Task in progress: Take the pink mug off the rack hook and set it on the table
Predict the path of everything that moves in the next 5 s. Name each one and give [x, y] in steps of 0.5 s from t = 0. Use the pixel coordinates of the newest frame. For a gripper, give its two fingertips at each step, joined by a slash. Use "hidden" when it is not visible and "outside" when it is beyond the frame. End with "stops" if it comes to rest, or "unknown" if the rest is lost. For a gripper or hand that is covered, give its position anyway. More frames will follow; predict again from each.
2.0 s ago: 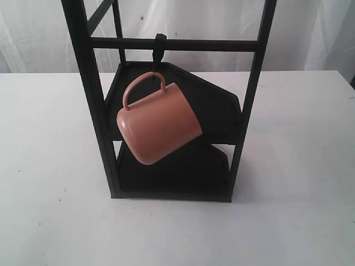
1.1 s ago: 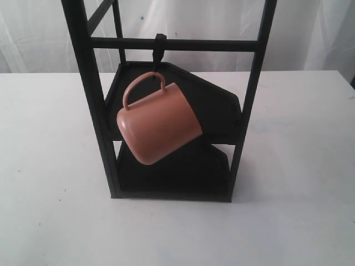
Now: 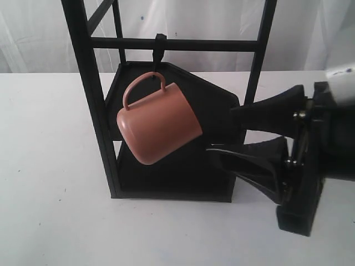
pink mug: [159, 121] [159, 121] [159, 121] [157, 121] [154, 122] [152, 121] [151, 120] [150, 114] [141, 125] [166, 207] [230, 247]
robot's right gripper: [216, 162]/[234, 124] [197, 148]/[213, 116] [186, 147]/[201, 116] [169, 166]/[180, 132] [160, 163]/[172, 130] [144, 166]/[157, 135] [147, 156]/[150, 149] [144, 150]/[147, 143] [139, 162]/[141, 154] [171, 254]/[170, 243] outside

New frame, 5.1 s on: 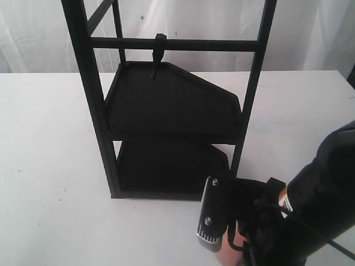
pink mug: [244, 252] [276, 255] [284, 239] [293, 223] [296, 219] [295, 221] [294, 223] [293, 223] [294, 223] stops
robot's right gripper: outside/[252, 265] outside [303, 261]/[304, 253] [293, 241]/[296, 236] [291, 246]/[294, 241] [288, 248]/[292, 242] [286, 251]/[289, 246] [285, 251]/[289, 246] [287, 250]/[291, 245] [287, 253]/[294, 243] [283, 253]/[295, 236]

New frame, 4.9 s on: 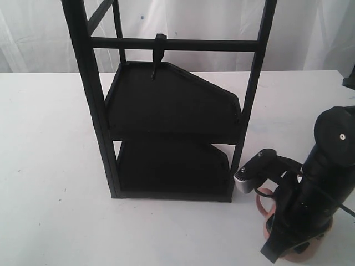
robot's right gripper: [284, 255]/[296, 239] [282, 241]/[294, 224] [282, 226]/[296, 208] [273, 203]/[284, 190] [281, 179]/[281, 179] [293, 165]/[293, 165] [323, 167]/[324, 167] outside outside outside outside

